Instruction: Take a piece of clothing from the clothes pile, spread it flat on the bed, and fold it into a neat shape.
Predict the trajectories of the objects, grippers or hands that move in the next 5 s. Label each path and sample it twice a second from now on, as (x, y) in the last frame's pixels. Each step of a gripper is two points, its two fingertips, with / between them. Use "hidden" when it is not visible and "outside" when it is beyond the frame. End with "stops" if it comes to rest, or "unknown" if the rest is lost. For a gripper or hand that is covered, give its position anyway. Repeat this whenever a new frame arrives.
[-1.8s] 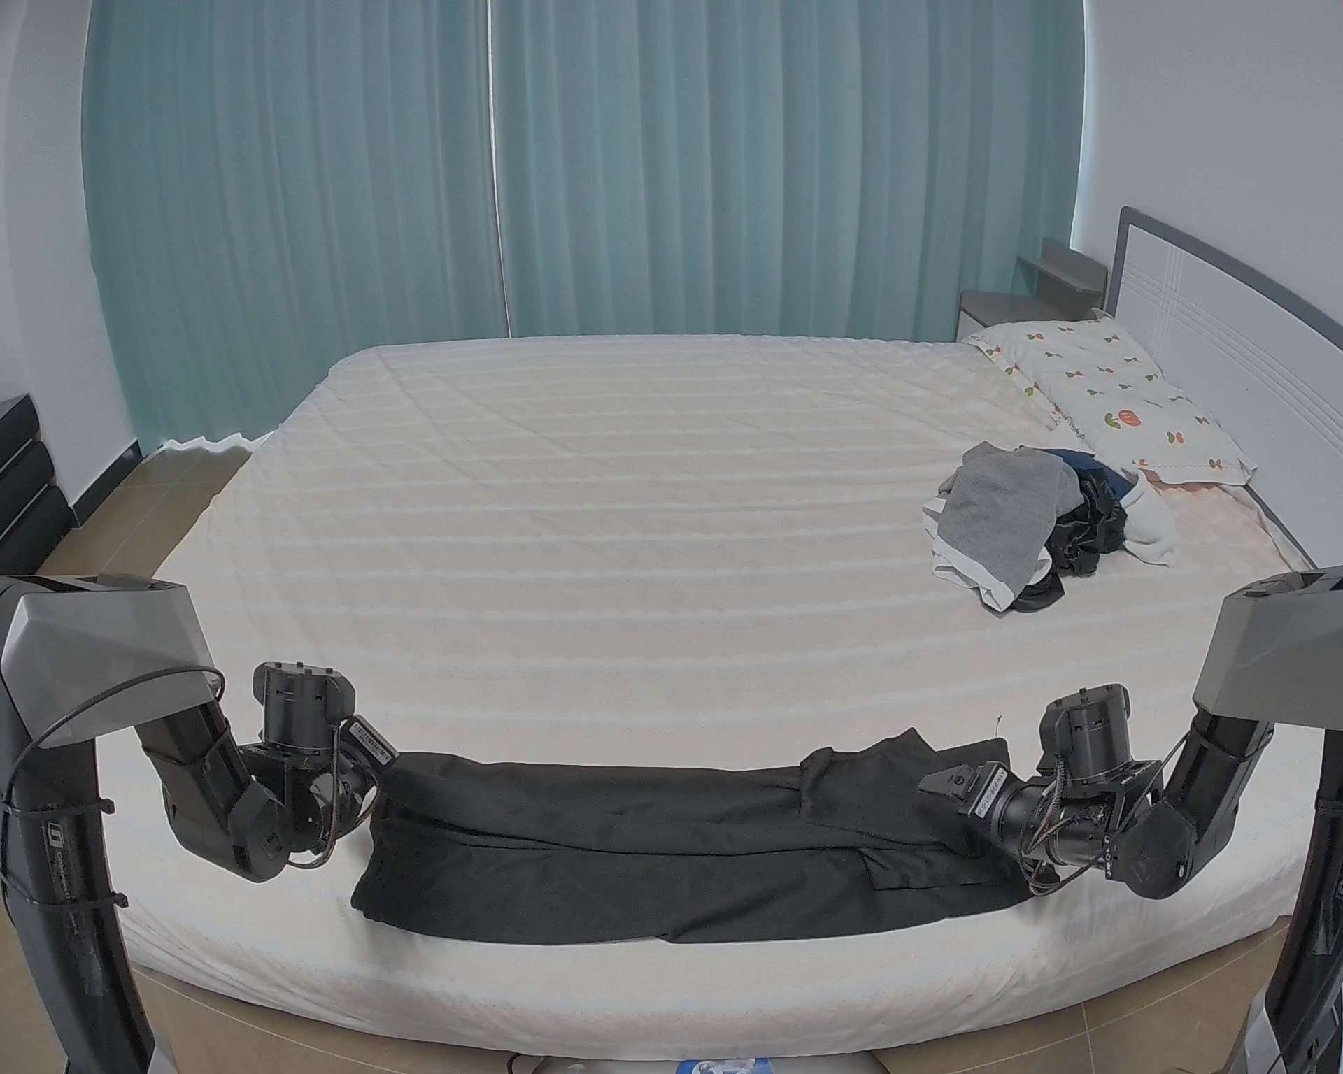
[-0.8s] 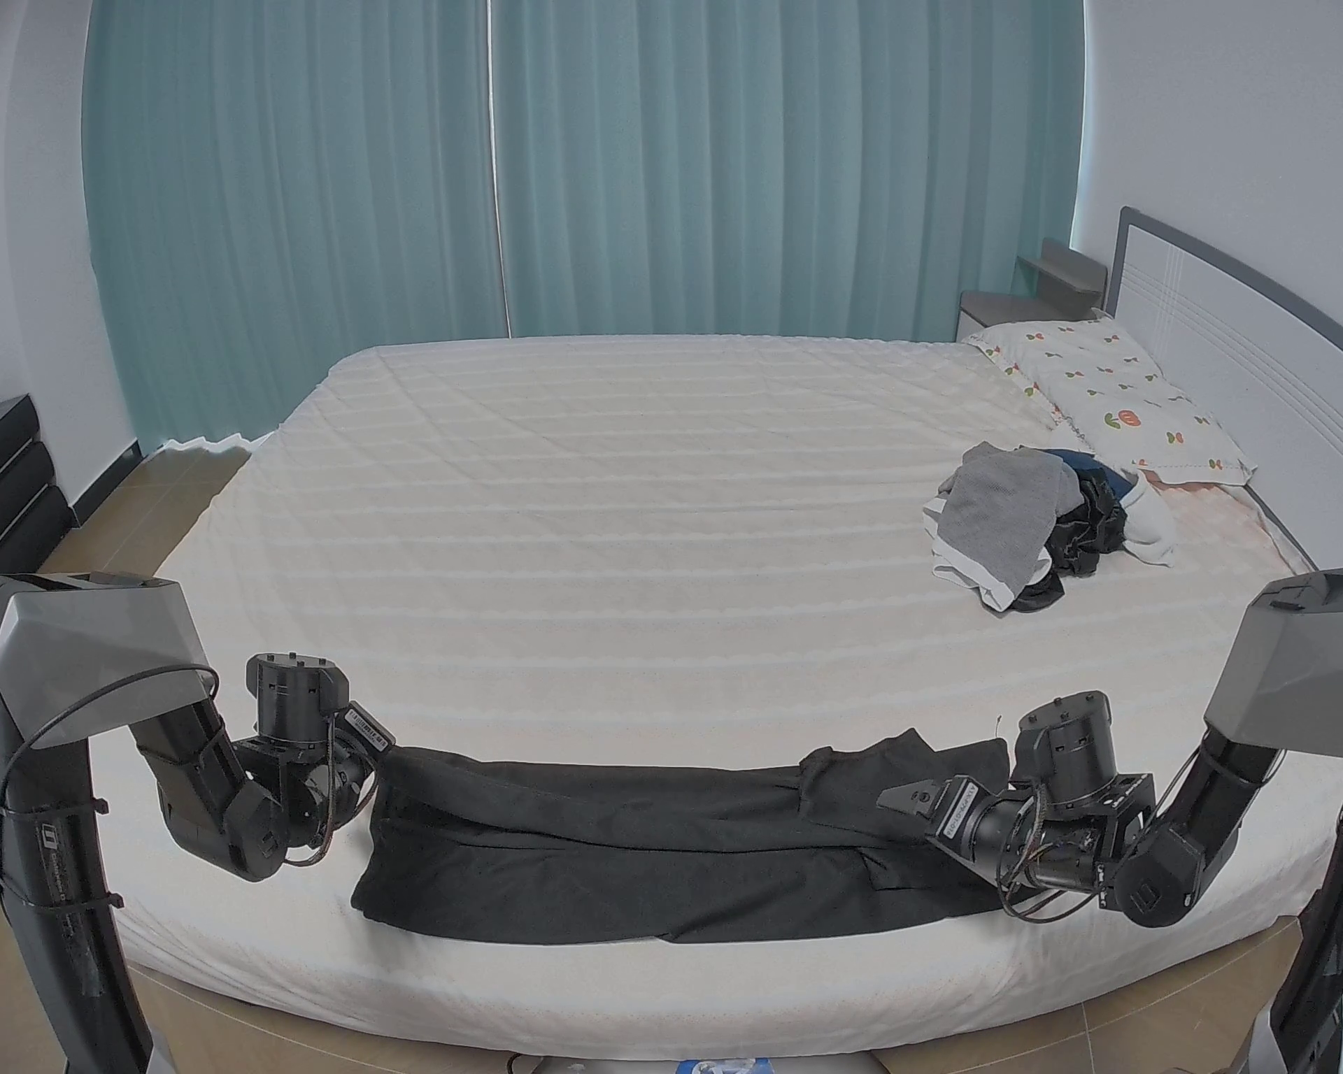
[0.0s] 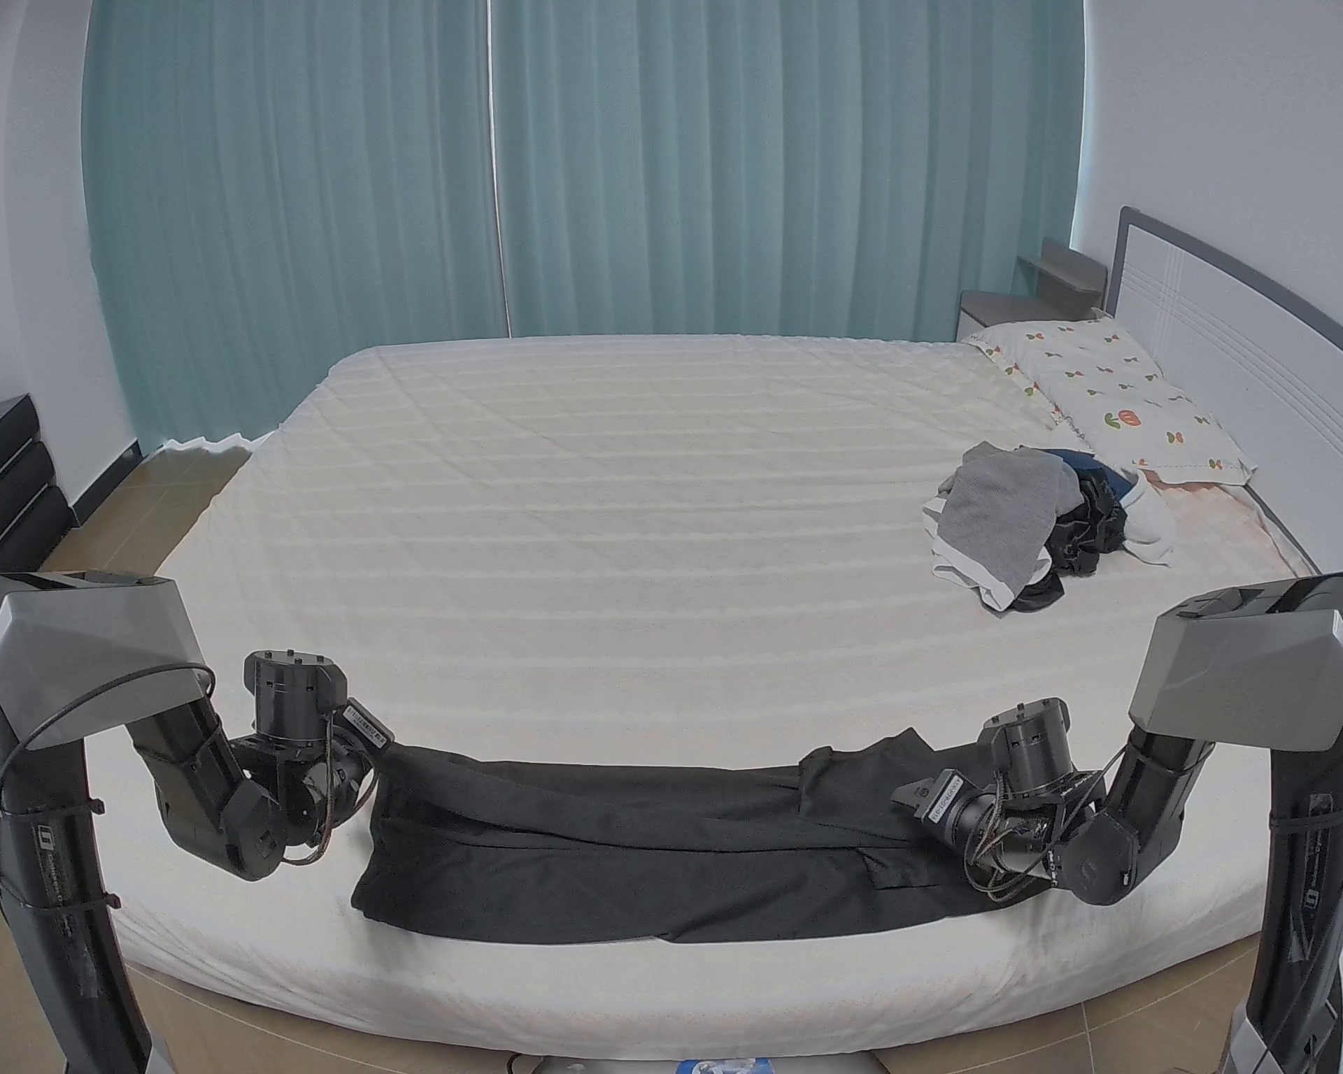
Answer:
robot's left gripper: (362, 741)/(365, 737) (361, 714)/(364, 710) (348, 701)/(351, 697) (347, 759)/(350, 756) (359, 813)/(363, 810) (353, 842)/(381, 824) (327, 786)/(392, 734) (361, 772)/(420, 721) (379, 761)/(383, 757) (372, 768)/(375, 765) (368, 769)/(374, 762)
robot's right gripper: (900, 788)/(952, 829) (938, 752)/(941, 755) (953, 685)/(956, 688) (960, 739)/(963, 742) (956, 792)/(960, 793) (938, 789)/(979, 806) (972, 731)/(1030, 767) (972, 720)/(1024, 756) (960, 709)/(1007, 750) (991, 716)/(993, 718) (1002, 705)/(1011, 714)

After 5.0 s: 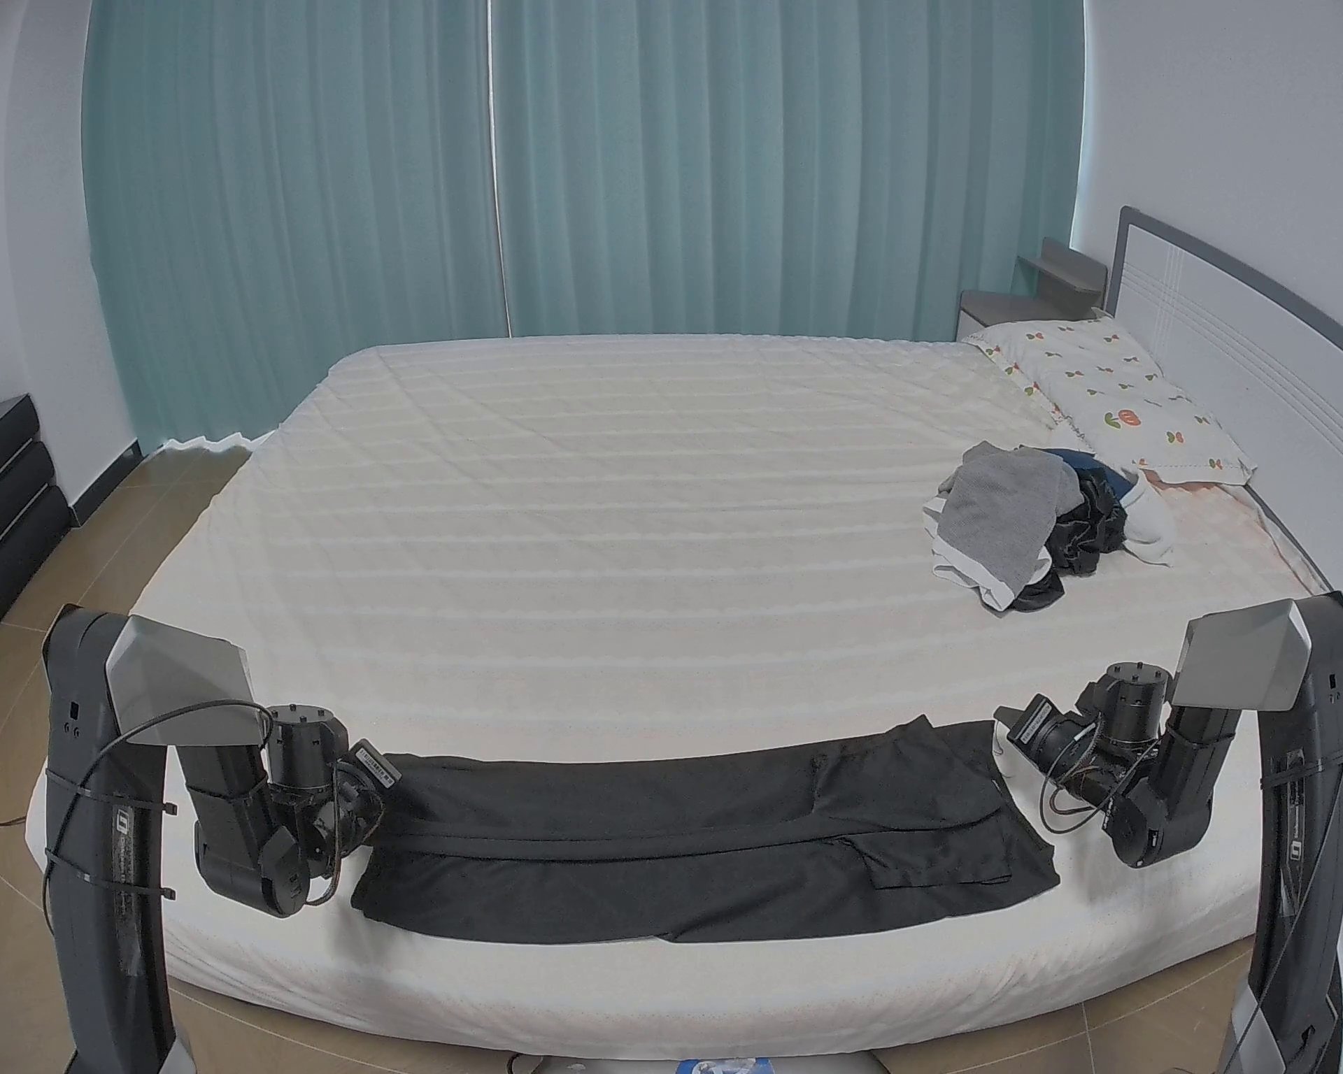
black trousers: (705, 841) (705, 841) (705, 831) (705, 803) (705, 802) (705, 801) (706, 801) (707, 792) (710, 769) (702, 766) (655, 766)
robot's left gripper: (368, 769)/(374, 762) (327, 776)/(377, 716) (327, 792)/(378, 733) (354, 772)/(425, 738) (395, 787)/(472, 766) (390, 801)/(468, 783) (429, 776)/(436, 775) (423, 775)/(430, 773) (433, 747)/(439, 745) (460, 736)/(467, 734) (476, 726)/(483, 723)
robot's right gripper: (1002, 705)/(1011, 714) (997, 685)/(1037, 734) (995, 695)/(1036, 744) (996, 704)/(1037, 753) (993, 706)/(1034, 756) (990, 711)/(1031, 761) (987, 713)/(1028, 762) (988, 712)/(1030, 762) (993, 706)/(1033, 756) (997, 698)/(1037, 748) (999, 695)/(1039, 745)

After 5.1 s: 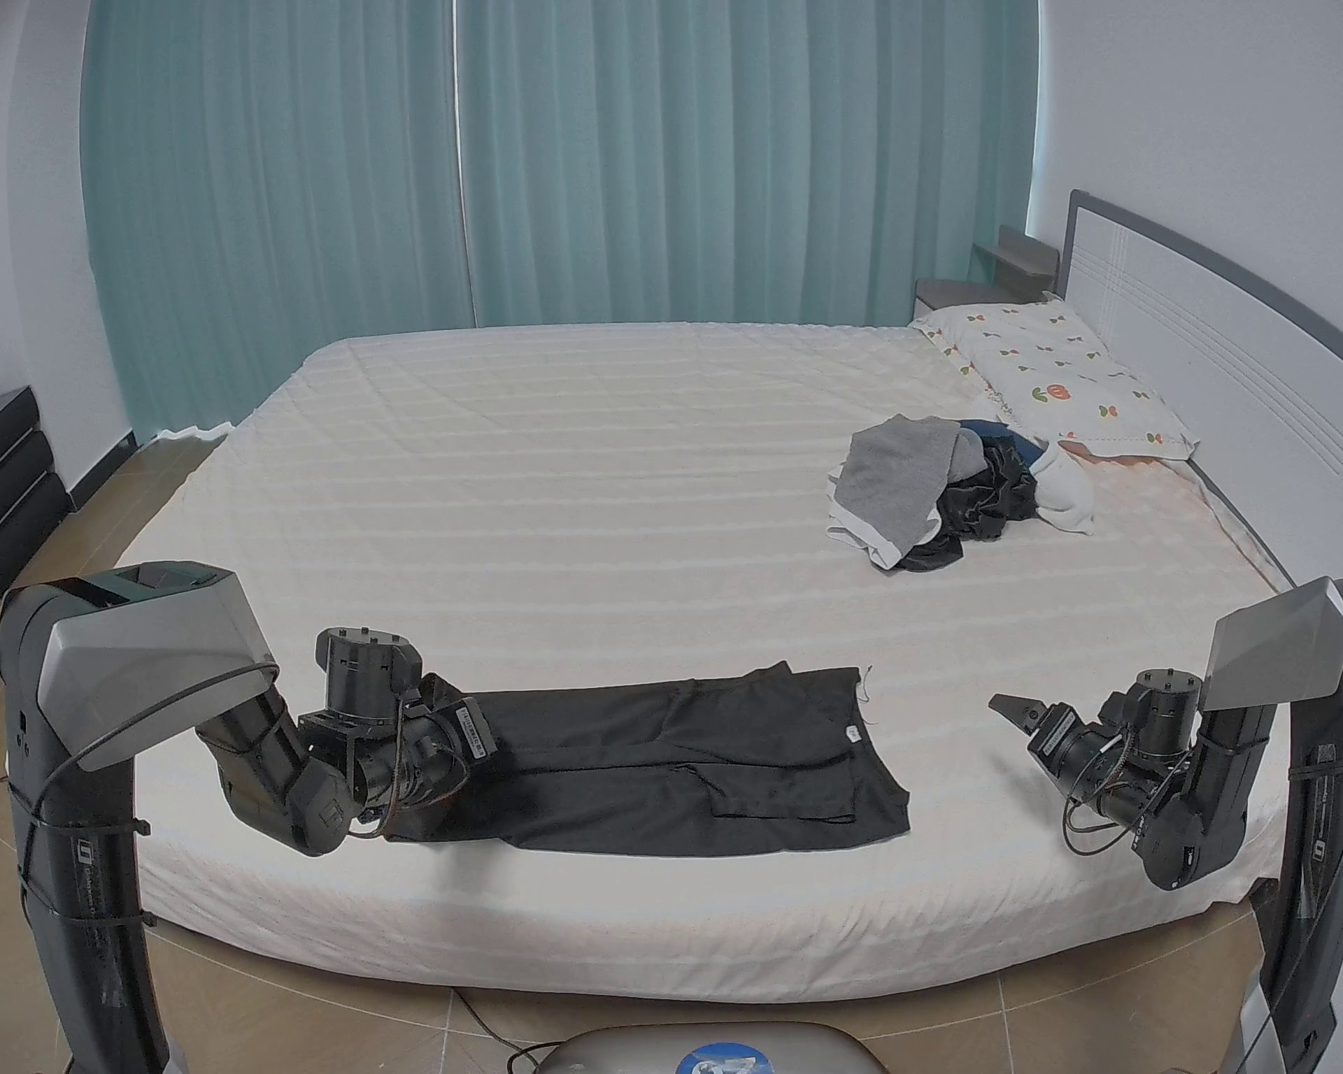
black trousers: (644, 766) (573, 764) (503, 762) (461, 765) (449, 768) (451, 768) (449, 768) (522, 773) (616, 778) (703, 779) (743, 784)
robot's left gripper: (478, 728)/(485, 726) (498, 719)/(504, 715) (513, 708)/(519, 704) (523, 713)/(529, 709) (503, 727)/(574, 672) (456, 719)/(522, 657) (428, 742)/(491, 679) (411, 741)/(470, 678) stops
robot's right gripper: (999, 694)/(1039, 745) (999, 695)/(1038, 745) (994, 699)/(1034, 749) (993, 702)/(1033, 752) (992, 706)/(1033, 756) (994, 706)/(1034, 756) (994, 708)/(1035, 758) (989, 711)/(1030, 761) (958, 728)/(1003, 774) (911, 750)/(966, 790) (897, 752)/(956, 789)

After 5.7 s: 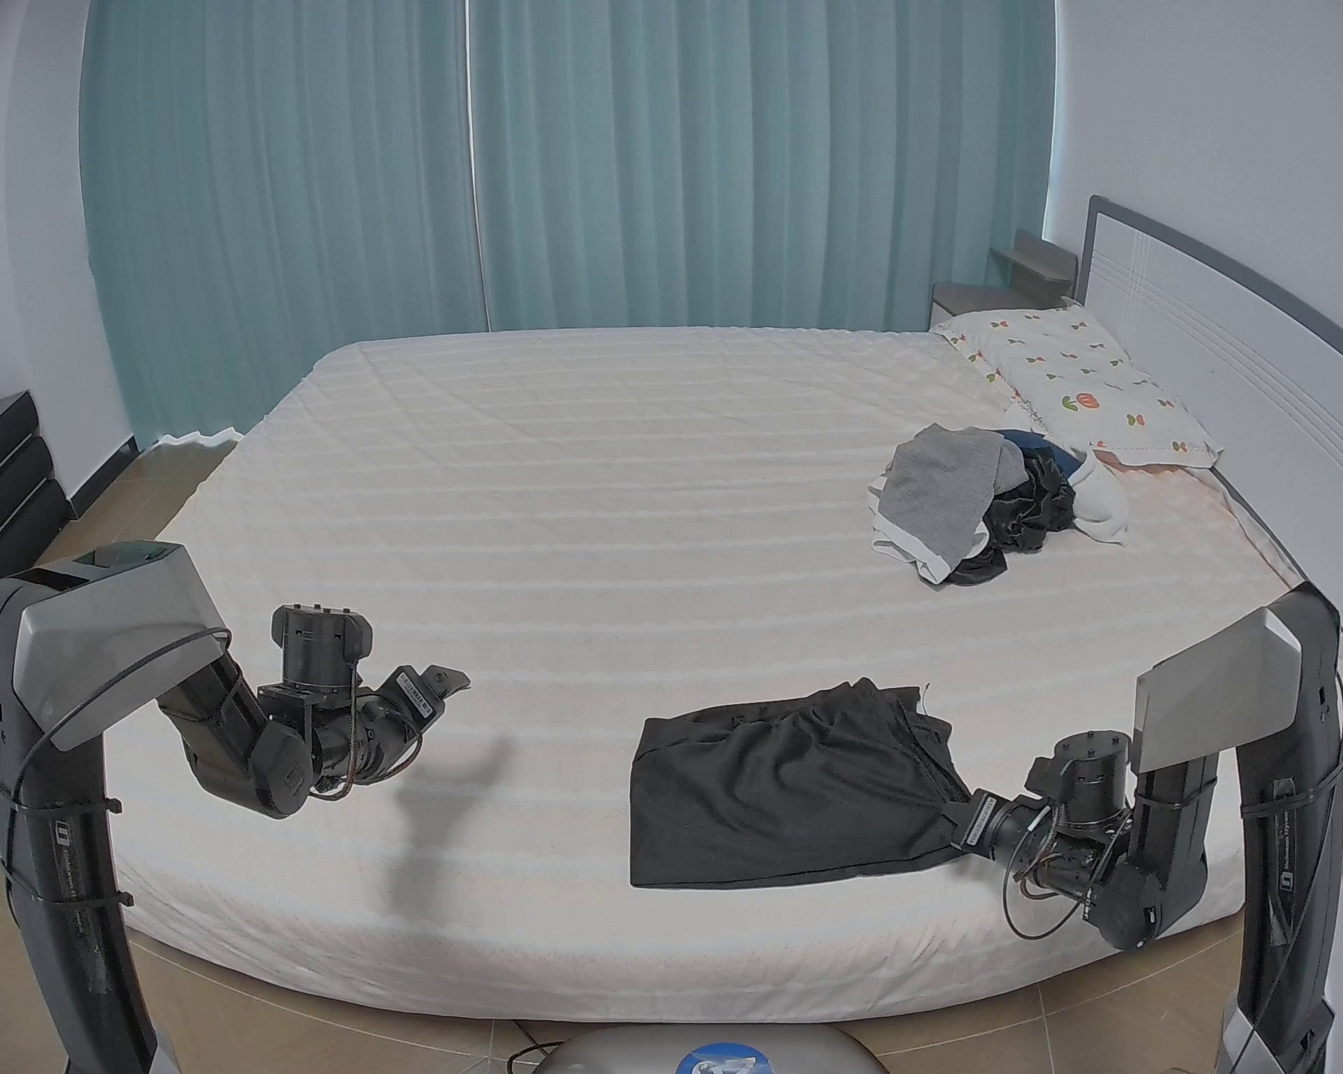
black trousers: (799, 791) (805, 796) (811, 800) (815, 819) (819, 837) (821, 834) (825, 833) (825, 833) (821, 814) (822, 800) (827, 800)
robot's left gripper: (405, 741)/(463, 680) (404, 738)/(460, 675) (408, 738)/(461, 671) (428, 762)/(483, 697) (430, 768)/(485, 705) (431, 771)/(487, 708) (432, 774)/(488, 711) stops
robot's right gripper: (953, 799)/(957, 800) (977, 813)/(990, 817) (944, 729)/(996, 768) (896, 715)/(947, 751) (915, 741)/(923, 747) (958, 721)/(961, 724) (976, 730)/(979, 733) (962, 738)/(1011, 779) (950, 799)/(1006, 827) (976, 836)/(986, 839) (994, 845)/(998, 845)

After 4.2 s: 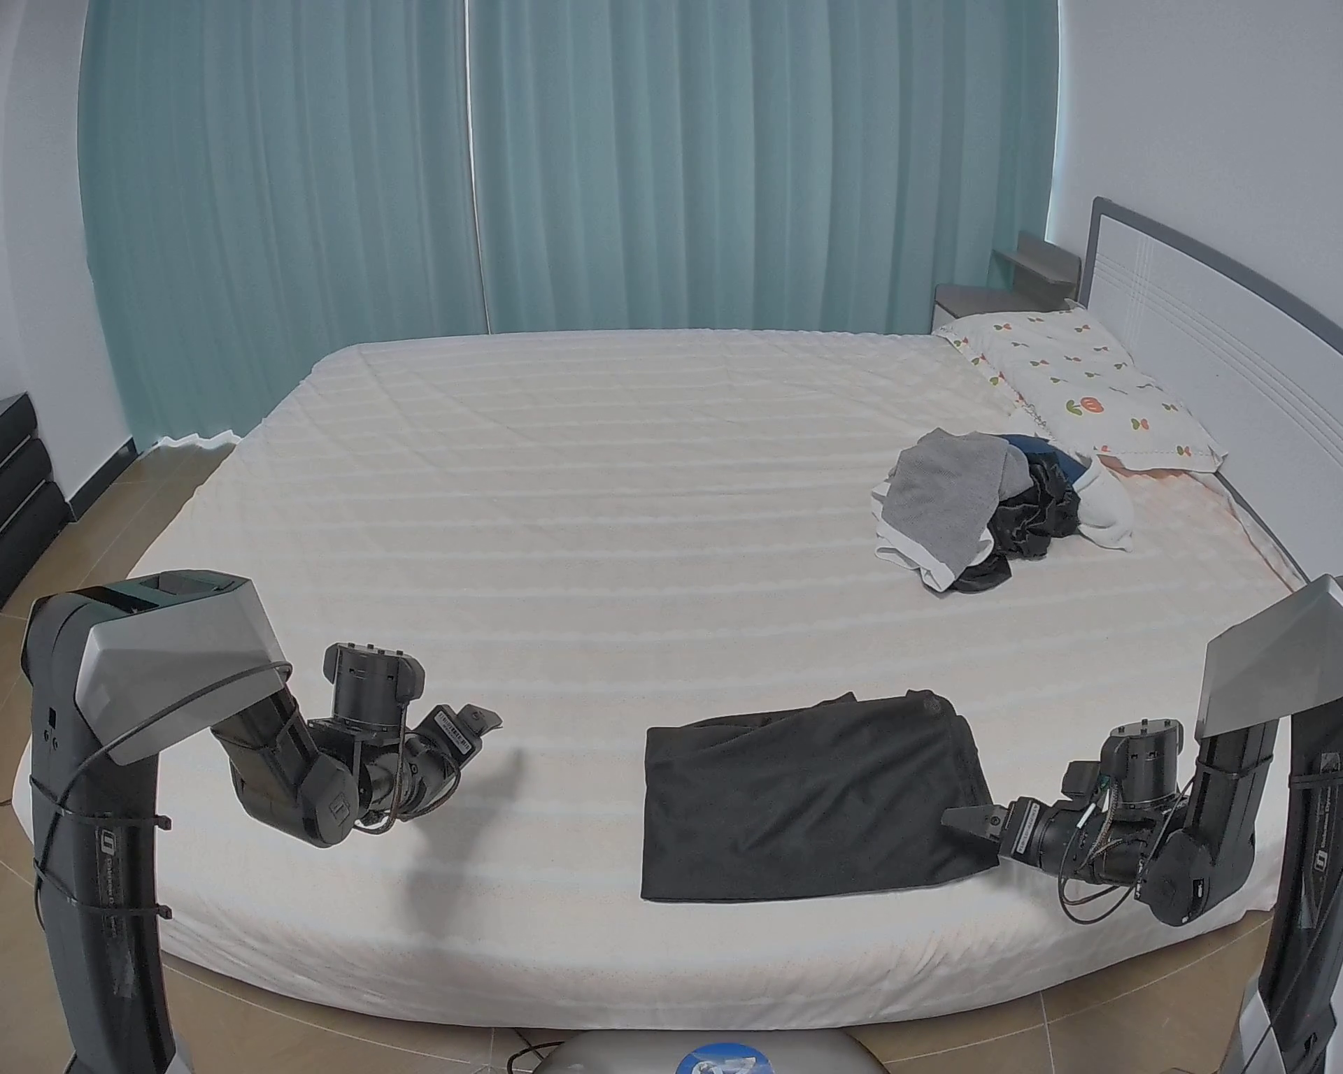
robot's right gripper: (949, 809)/(1005, 834) (991, 844)/(994, 845) (979, 828)/(1011, 833) (953, 711)/(1003, 745) (921, 698)/(971, 730) (931, 716)/(960, 729) (957, 706)/(959, 707) (937, 695)/(984, 719) (956, 721)/(1008, 751) (977, 804)/(1031, 822) (975, 861)/(1018, 867)

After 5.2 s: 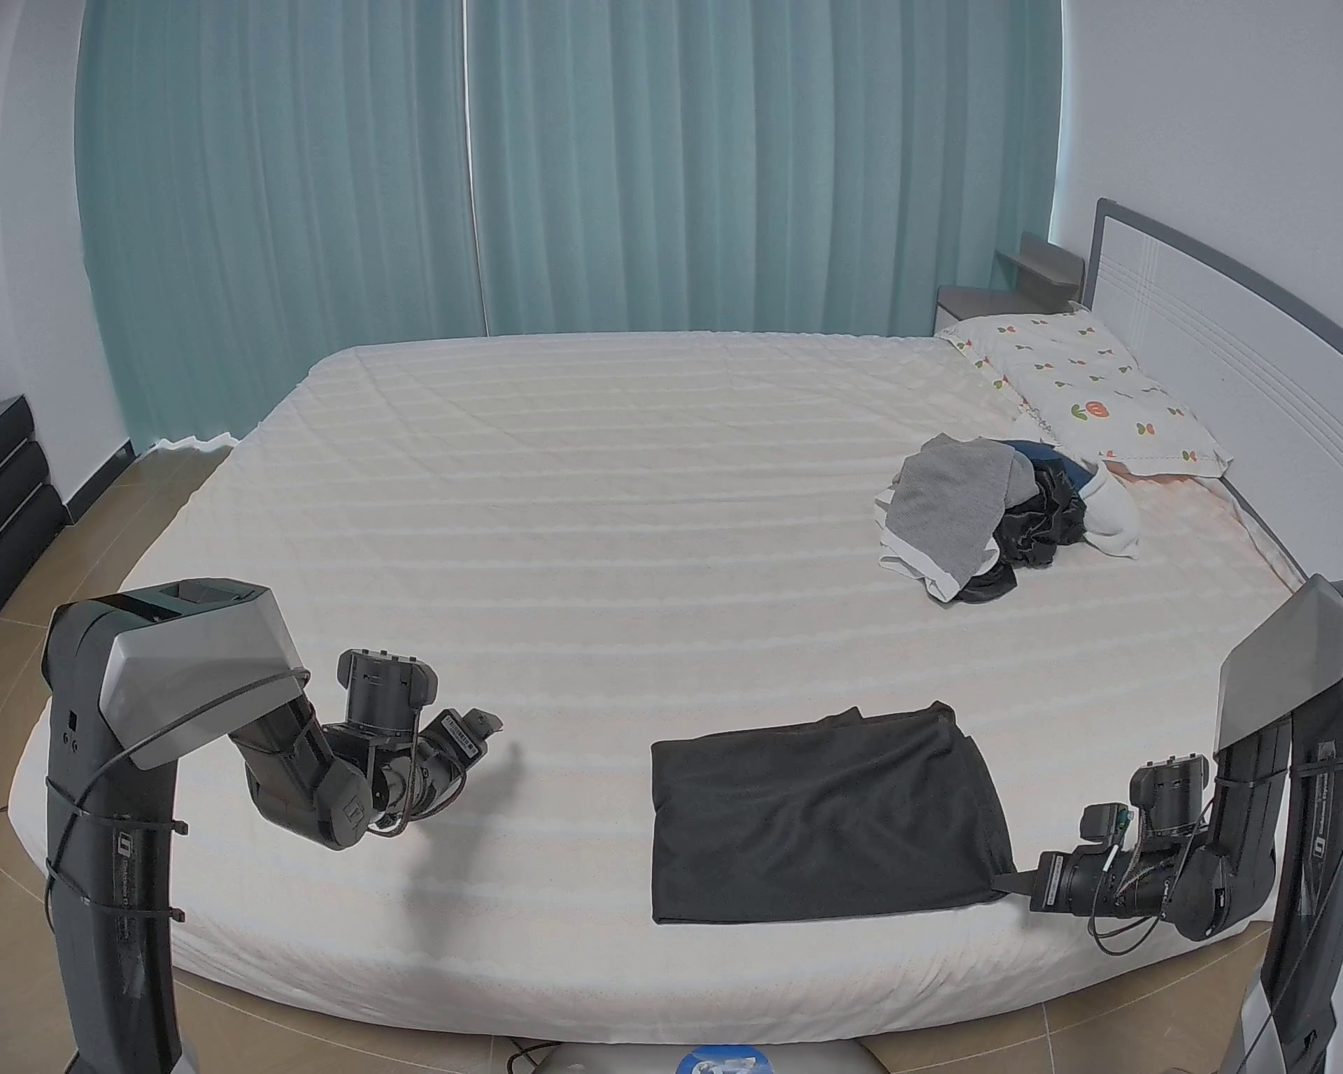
black trousers: (831, 818) (835, 818) (835, 818) (829, 795) (816, 791) (738, 795) (695, 804) stops
robot's left gripper: (436, 780)/(497, 724) (436, 780)/(497, 724) (437, 783)/(499, 726) (453, 791)/(517, 736) (468, 769)/(532, 713) (482, 751)/(546, 695) (483, 752)/(552, 703) (489, 767)/(561, 728) (504, 799)/(579, 779) (513, 810)/(573, 795) (532, 814)/(538, 812)
robot's right gripper: (997, 874)/(1002, 875) (1006, 877)/(1012, 877) (1000, 824)/(1048, 847) (1018, 771)/(1058, 806) (1015, 760)/(1052, 799) (1012, 762)/(1049, 802) stops

